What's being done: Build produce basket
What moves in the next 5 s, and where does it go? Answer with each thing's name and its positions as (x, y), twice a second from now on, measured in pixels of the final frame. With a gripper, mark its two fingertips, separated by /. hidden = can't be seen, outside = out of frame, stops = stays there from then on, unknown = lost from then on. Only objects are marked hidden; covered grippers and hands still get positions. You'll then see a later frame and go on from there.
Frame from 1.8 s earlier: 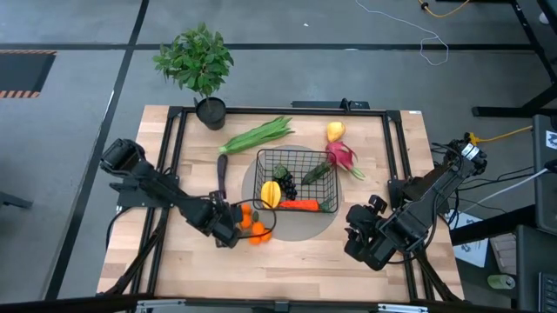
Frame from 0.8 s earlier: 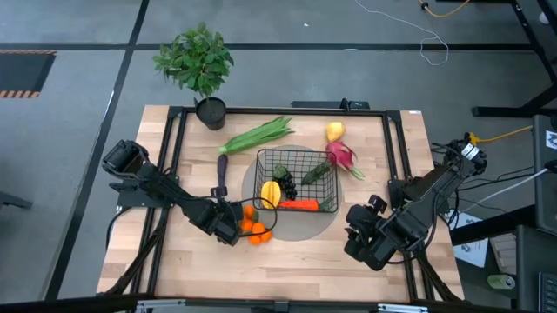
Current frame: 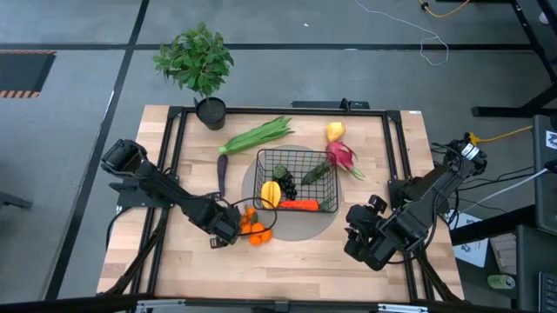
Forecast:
orange cluster with leaves: (246, 219) (245, 221) (245, 221) (245, 221) (246, 220) (247, 220) (248, 220) (247, 219) (246, 218) (245, 218) (236, 216)
robot's left gripper: (224, 219)/(224, 223) (212, 210)/(212, 215) (227, 213)/(229, 219) (240, 207)/(242, 219) (240, 207)/(242, 218) (241, 209)/(242, 220) (241, 210)/(242, 219) (243, 209)/(245, 218) (245, 208)/(247, 217) (245, 212)/(246, 213) (234, 216)/(234, 216)

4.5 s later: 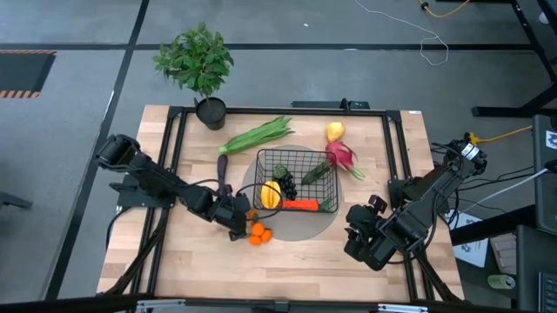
orange cluster with leaves: (245, 218) (235, 216) (268, 194) (294, 196) (303, 199) stops
orange cluster with leaves: (259, 234) (259, 234) (259, 234) (259, 234) (259, 234) hidden (196, 210) (194, 209) (198, 207) (208, 203) (218, 199)
robot's left gripper: (245, 212)/(246, 213) (233, 215)/(233, 215) (265, 195)/(265, 195) (278, 176)/(279, 187) (268, 231)/(264, 241) (261, 230)/(258, 240) (223, 205)/(224, 214) (194, 212)/(199, 221) (176, 222)/(181, 230) (190, 201)/(193, 210) (207, 199)/(209, 209)

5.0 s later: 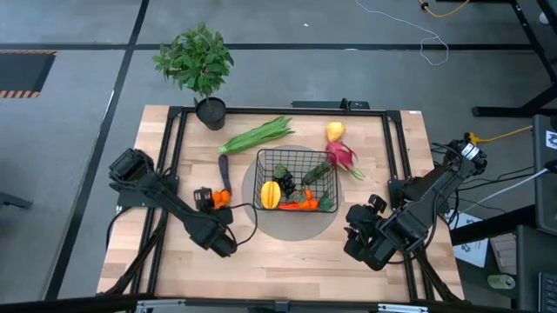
orange cluster with leaves: (218, 199) (219, 199) (219, 199) (222, 199) (227, 199) (231, 200) (232, 200) (235, 200) (241, 191) (252, 177) (271, 177)
robot's left gripper: (206, 201)/(207, 210) (196, 194)/(197, 203) (203, 196)/(205, 205) (211, 200)/(212, 208) (218, 197)/(220, 205) (223, 203)/(223, 212) (220, 200)/(222, 208) (230, 198)/(232, 206) (233, 192)/(233, 192) (248, 179)/(248, 179) (266, 160)/(268, 166)

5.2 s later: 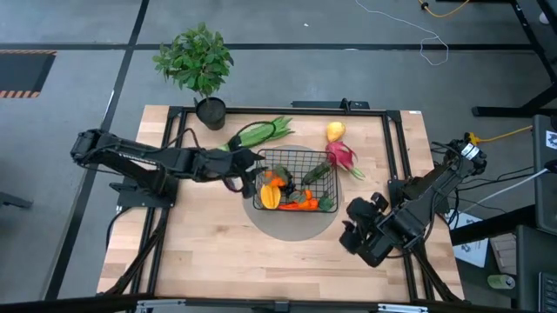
robot's left gripper: (266, 158)/(268, 166) (227, 163)/(231, 170) (220, 149)/(225, 155) stops
robot's right gripper: (343, 223)/(351, 213) (351, 214)/(361, 205) (349, 183)/(360, 178) (351, 140)/(363, 135) (373, 130)/(386, 126) (367, 135)/(378, 131) (364, 139)/(374, 136) (367, 171)/(376, 167) (349, 169)/(357, 166) (350, 168)/(359, 165) (349, 165)/(354, 164)

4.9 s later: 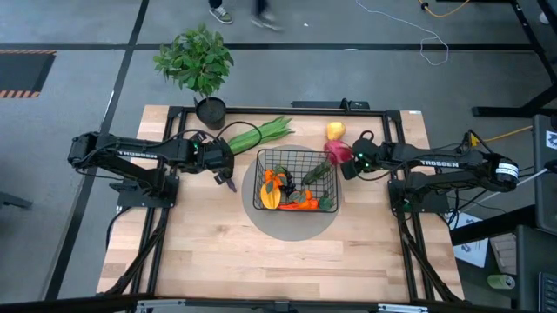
pink dragon fruit: (340, 155) (345, 146) (320, 133) (305, 156) (304, 169) (304, 175) stops
yellow pear: (335, 132) (334, 131) (333, 130) (332, 130) (332, 130) (332, 130) (332, 130) (338, 132) (349, 135) (353, 140) (369, 164)
robot's right gripper: (348, 166)/(355, 163) (351, 160)/(351, 160) (328, 150)/(328, 150) (319, 172)/(320, 168) (315, 162)/(318, 155) (339, 113)/(345, 110) (326, 110)/(331, 108) (334, 130)/(339, 127) (358, 134)/(364, 130) (342, 129)/(347, 126) (370, 155)/(374, 150)

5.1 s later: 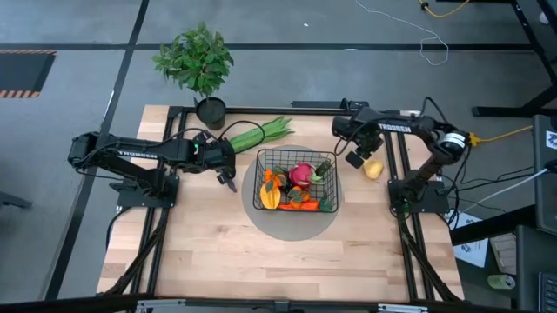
yellow pear: (373, 170) (374, 170) (375, 171) (375, 169) (371, 157) (366, 145) (341, 156) (303, 182) (286, 194) (285, 196) (283, 197)
robot's left gripper: (225, 149)/(229, 156) (225, 149)/(229, 156) (225, 149)/(229, 156) (225, 149)/(229, 156) (225, 149)/(229, 156) (225, 149)/(229, 156) (225, 149)/(229, 156) (225, 149)/(229, 156) (225, 149)/(229, 156) (231, 149)/(234, 155) (224, 168)/(221, 175)
robot's right gripper: (370, 155)/(374, 150) (354, 158)/(358, 153) (356, 164)/(363, 157) (366, 175)/(374, 166) (371, 178)/(376, 174) (366, 157)/(371, 154) (320, 131)/(323, 127) (285, 163)/(288, 154) (287, 172)/(293, 158) (319, 159)/(328, 146) (351, 164)/(363, 153)

